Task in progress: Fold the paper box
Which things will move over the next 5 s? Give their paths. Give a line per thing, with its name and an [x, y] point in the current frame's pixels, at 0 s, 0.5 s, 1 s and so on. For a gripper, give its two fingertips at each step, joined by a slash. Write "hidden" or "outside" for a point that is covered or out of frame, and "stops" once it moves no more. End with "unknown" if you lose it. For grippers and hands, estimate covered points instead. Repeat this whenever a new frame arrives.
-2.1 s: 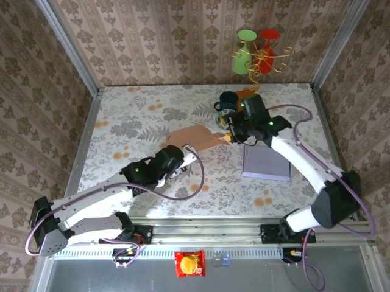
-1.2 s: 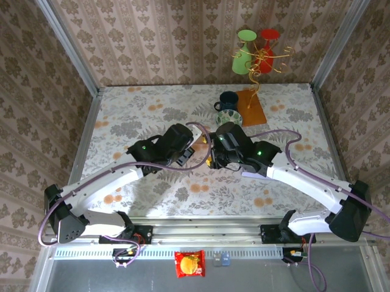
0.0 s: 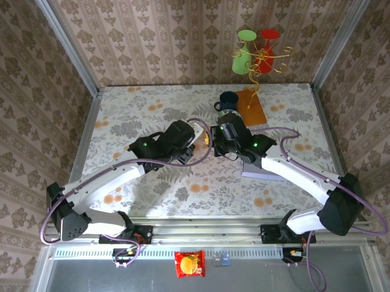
pink paper box: [194, 142] [197, 140] [207, 159] [202, 163] [200, 162] [200, 160] [199, 158] [201, 159] stops
robot's left gripper: [186, 142]/[189, 145] [174, 117]/[190, 124] [151, 115]/[162, 113] [160, 152]/[176, 155] [150, 154]/[165, 156] [148, 162]/[156, 161] [155, 162]/[162, 162] [159, 165]/[167, 167] [161, 167]/[170, 169] [166, 168]/[175, 171] [169, 165]/[179, 169]
robot's right gripper: [207, 136]/[207, 137] [211, 131]/[211, 132] [203, 126]/[203, 127] [191, 136]/[191, 136] [189, 135]/[189, 136] [188, 141]/[189, 142] [188, 137]/[188, 138] [190, 144]/[190, 144] stops

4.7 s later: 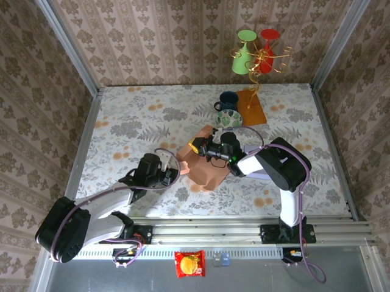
pink paper box: [203, 159] [203, 159] [203, 159] [203, 159] [203, 159] [202, 158] [201, 157] [200, 156] [200, 156] [199, 154] [198, 141]
robot's left gripper: [168, 167]/[177, 170] [170, 164]/[181, 169] [174, 163]/[185, 168] [177, 163]/[186, 167] [179, 161]/[186, 164] [176, 160]/[184, 162] [175, 159]/[183, 161] [174, 159]/[182, 160] [176, 156]/[179, 156] [175, 150]/[175, 150] [173, 136]/[173, 136]
robot's right gripper: [189, 143]/[189, 144] [189, 143]/[189, 143] [188, 143]/[188, 144] [189, 143]/[189, 143] [188, 141]/[188, 142] [188, 143]/[188, 143] [186, 142]/[186, 142] [184, 141]/[184, 141] [186, 139]/[186, 139] [187, 137]/[189, 146] [221, 107]/[224, 118]

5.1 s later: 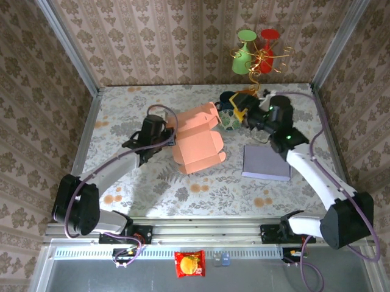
pink paper box: [197, 138] [202, 126] [204, 133] [206, 137] [206, 140] [206, 142] [205, 144] [208, 144] [211, 144] [214, 145] [216, 144]
robot's left gripper: [172, 133]/[173, 133] [184, 128]/[185, 127] [190, 129]/[190, 129] [191, 134]/[191, 134] [192, 135]/[192, 135] [192, 136]/[192, 136] [193, 137]/[193, 137] [191, 139]/[192, 138] [193, 138]/[193, 138] [195, 138]/[195, 138] [196, 139]/[196, 139]
robot's right gripper: [231, 99]/[234, 109] [242, 103]/[248, 109] [237, 108]/[243, 111] [228, 111]/[233, 112] [223, 114]/[227, 114] [220, 121]/[225, 120] [220, 123]/[226, 122] [223, 122]/[223, 122] [224, 121]/[226, 121] [225, 121]/[229, 120] [228, 119]/[229, 118]

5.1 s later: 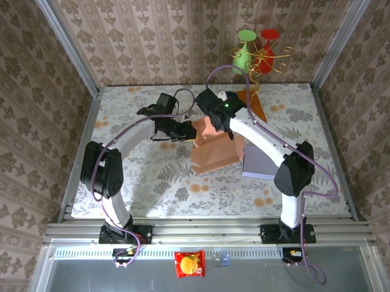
pink paper box: [216, 144] [216, 145] [215, 147] [213, 152] [210, 157] [209, 160] [208, 160] [207, 160] [207, 161] stops
robot's left gripper: [197, 139]/[197, 138] [197, 139]/[197, 139] [198, 138]/[198, 138] [198, 139]/[198, 138] [196, 152]/[197, 152] [196, 155]/[198, 155] [196, 156]/[197, 156] [189, 152]/[197, 151] [186, 149]/[192, 148] [190, 148]/[192, 148] [186, 150]/[192, 149]
robot's right gripper: [229, 118]/[230, 118] [226, 119]/[229, 117] [226, 124]/[234, 121] [231, 124]/[232, 124] [226, 138]/[227, 138] [225, 140]/[226, 140] [224, 141]/[225, 141] [224, 142]/[225, 141] [223, 142]/[225, 142] [223, 144]/[224, 144] [222, 146]/[224, 145]

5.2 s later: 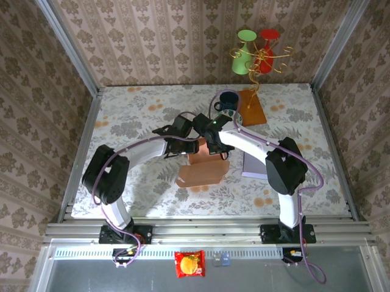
pink paper box: [204, 162] [206, 159] [209, 155] [208, 152] [208, 154] [209, 153] [207, 153] [209, 151] [212, 152] [215, 153] [217, 153]
robot's left gripper: [184, 148]/[195, 148] [180, 144]/[192, 144] [153, 128]/[161, 126] [174, 153]/[180, 150] [183, 142]/[188, 139] [187, 141]/[192, 138] [188, 139]/[194, 136] [178, 135]/[186, 133] [176, 148]/[185, 151] [185, 150]/[195, 157] [194, 145]/[199, 149]
robot's right gripper: [224, 148]/[225, 148] [225, 155]/[226, 155] [226, 170]/[227, 171] [214, 168]/[216, 172] [215, 152]/[221, 161] [205, 139]/[214, 142] [200, 145]/[204, 146] [203, 137]/[203, 138] [212, 130]/[212, 130] [213, 133]/[214, 134] [215, 131]/[216, 132]

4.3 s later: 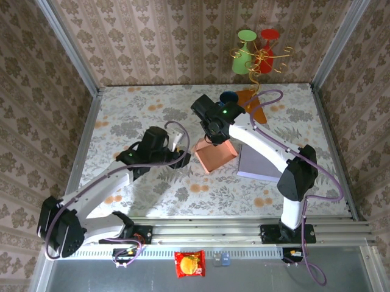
pink paper box: [214, 153] [216, 153] [218, 153] [213, 147] [206, 154] [202, 164] stops
robot's left gripper: [179, 150]/[189, 156] [191, 145]/[199, 152] [196, 146]/[198, 147] [192, 143]/[192, 143] [185, 155]/[186, 155] [182, 156]/[182, 156] [182, 153]/[182, 153] [180, 150]/[180, 150] [180, 149]/[181, 149] [168, 146]/[178, 150] [175, 169]/[181, 168]
robot's right gripper: [213, 133]/[213, 134] [215, 132]/[215, 133] [215, 132]/[215, 133] [217, 117]/[227, 125] [232, 135]/[243, 131] [226, 144]/[235, 139] [223, 152]/[234, 146] [220, 146]/[226, 142] [220, 145]/[221, 144] stops

